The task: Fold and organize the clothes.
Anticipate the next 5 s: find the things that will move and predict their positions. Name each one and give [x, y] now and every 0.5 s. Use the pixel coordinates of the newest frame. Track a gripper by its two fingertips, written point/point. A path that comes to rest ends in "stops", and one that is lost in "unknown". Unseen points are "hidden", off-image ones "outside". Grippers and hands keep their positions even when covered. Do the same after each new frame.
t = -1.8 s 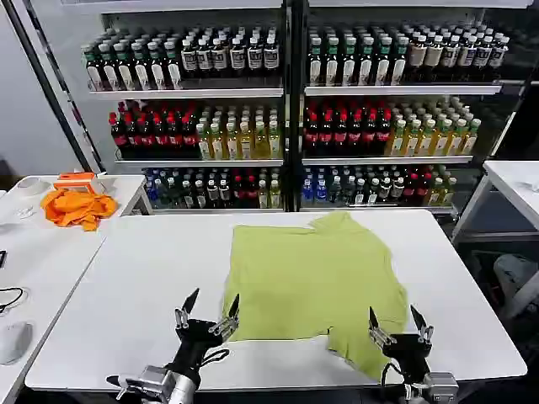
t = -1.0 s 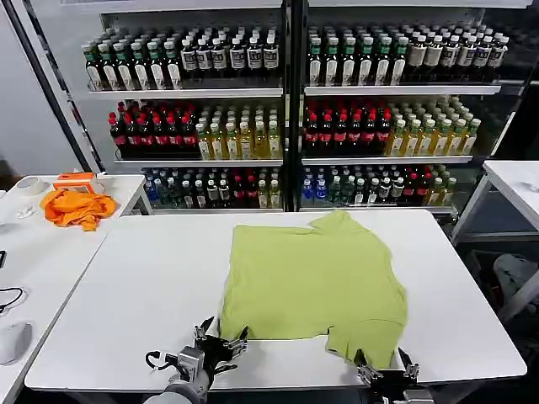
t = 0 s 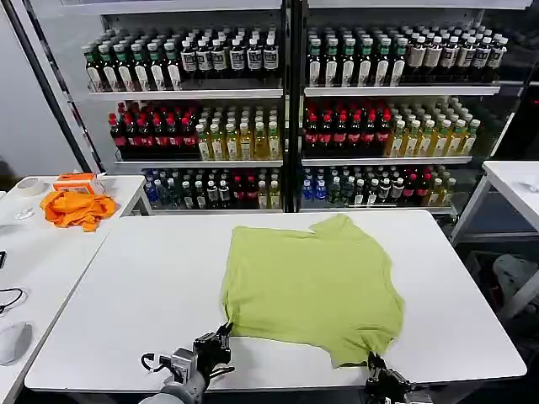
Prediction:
green T-shirt: [314, 286] [314, 284] [313, 281] [312, 275] [312, 273] [312, 271] [312, 271] [312, 271] [312, 273] [310, 282] [307, 298]
robot's left gripper: [231, 335]/[232, 335] [233, 330]/[233, 330] [233, 315]/[234, 315] [239, 299]/[240, 299] [229, 288]/[253, 293] [224, 285]/[251, 290] [232, 292]/[242, 294] [237, 298]/[238, 298] [237, 300]/[238, 301] [233, 308]/[233, 308] [227, 329]/[227, 329]
robot's right gripper: [371, 353]/[371, 353] [382, 333]/[382, 333] [385, 307]/[385, 307] [381, 285]/[381, 285] [362, 287]/[392, 283] [369, 289]/[398, 285] [379, 302]/[409, 301] [385, 303]/[385, 303] [384, 307]/[384, 307] [385, 318]/[385, 318] [388, 334]/[388, 334]

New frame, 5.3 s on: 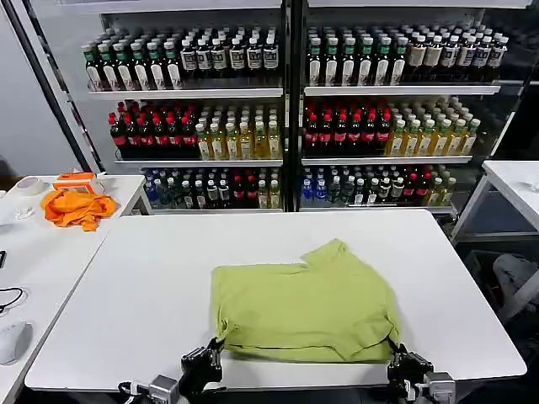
green T-shirt: [307, 308] [304, 311] [304, 311] [304, 310] [303, 309] [302, 309] [302, 309] [304, 313] [306, 317] [307, 323] [306, 326]
robot's left gripper: [209, 335]/[239, 343] [196, 317]/[226, 325] [199, 285]/[226, 290] [201, 269]/[226, 273] [221, 271]/[222, 271] [223, 273]/[224, 273] [223, 264]/[223, 264] [222, 264]/[223, 264] [224, 281]/[224, 281] [228, 306]/[228, 306] [213, 307]/[240, 315]
robot's right gripper: [374, 338]/[407, 335] [379, 302]/[413, 299] [351, 263]/[379, 261] [332, 245]/[356, 244] [335, 246]/[335, 246] [331, 249]/[331, 249] [334, 239]/[334, 239] [346, 234]/[346, 234] [367, 253]/[367, 253] [372, 278]/[372, 278] [354, 288]/[384, 288]

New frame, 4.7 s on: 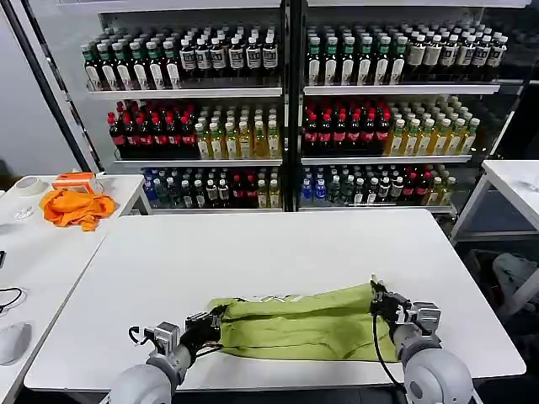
green T-shirt: [307, 326] [306, 327] [306, 327] [306, 327] [305, 327] [291, 325] [243, 320] [238, 317] [257, 317] stops
robot's left gripper: [222, 308]/[232, 311] [212, 305]/[239, 312] [208, 307]/[237, 311] [222, 319]/[228, 319] [224, 322]/[225, 322] [208, 316]/[208, 316] [140, 296]/[140, 296] [184, 283]/[185, 283] [245, 289]/[246, 289] [274, 304]/[295, 297] [247, 299]/[270, 294]
robot's right gripper: [361, 283]/[376, 283] [357, 288]/[387, 287] [362, 289]/[392, 288] [361, 289]/[392, 289] [360, 287]/[391, 287] [358, 283]/[389, 282] [359, 280]/[389, 279] [359, 283]/[389, 282] [361, 279]/[391, 277] [355, 280]/[386, 278] [352, 281]/[382, 279]

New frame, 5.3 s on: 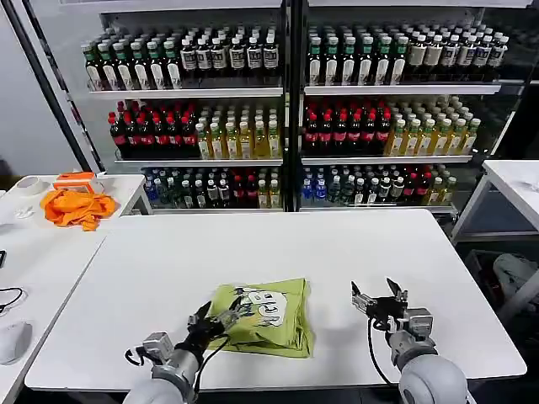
green T-shirt: [260, 318] [260, 318] [259, 318] [238, 314] [153, 297] [91, 285] [143, 302] [194, 303] [214, 304] [227, 306] [234, 307]
robot's left gripper: [215, 305]/[240, 300] [217, 313]/[235, 310] [230, 314]/[231, 314] [219, 297]/[219, 297] [111, 266]/[112, 266] [105, 270]/[106, 270] [176, 290]/[176, 290] [235, 294]/[240, 295] [265, 285]/[293, 288] [224, 287]/[250, 282] [182, 293]/[209, 284]
robot's right gripper: [352, 280]/[382, 278] [354, 280]/[384, 277] [353, 279]/[383, 275] [351, 276]/[381, 273] [347, 269]/[376, 267] [348, 269]/[378, 267] [351, 272]/[381, 269] [352, 268]/[382, 266] [335, 267]/[363, 265] [287, 285]/[313, 284] [267, 299]/[267, 299]

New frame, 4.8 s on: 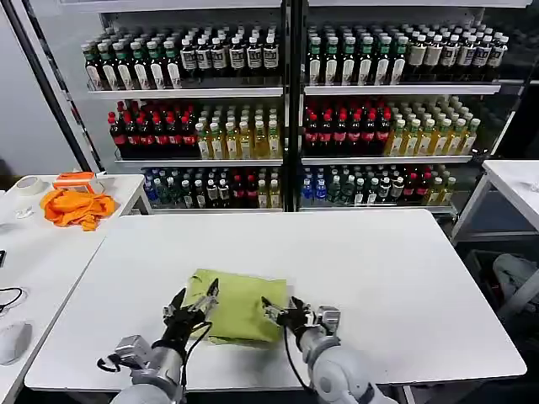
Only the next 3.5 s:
green T-shirt: [234, 307] [234, 307] [242, 304] [279, 284] [298, 278] stops
robot's left gripper: [191, 290]/[218, 282] [178, 296]/[205, 287] [177, 296]/[204, 287] [181, 292]/[209, 285] [186, 288]/[216, 284] [188, 279]/[221, 282] stops
robot's right gripper: [261, 298]/[287, 297] [267, 299]/[267, 299] [280, 288]/[280, 288] [314, 266]/[314, 266] [334, 251]/[360, 246] [358, 257]/[389, 253] [369, 265]/[402, 261] [373, 265]/[408, 261]

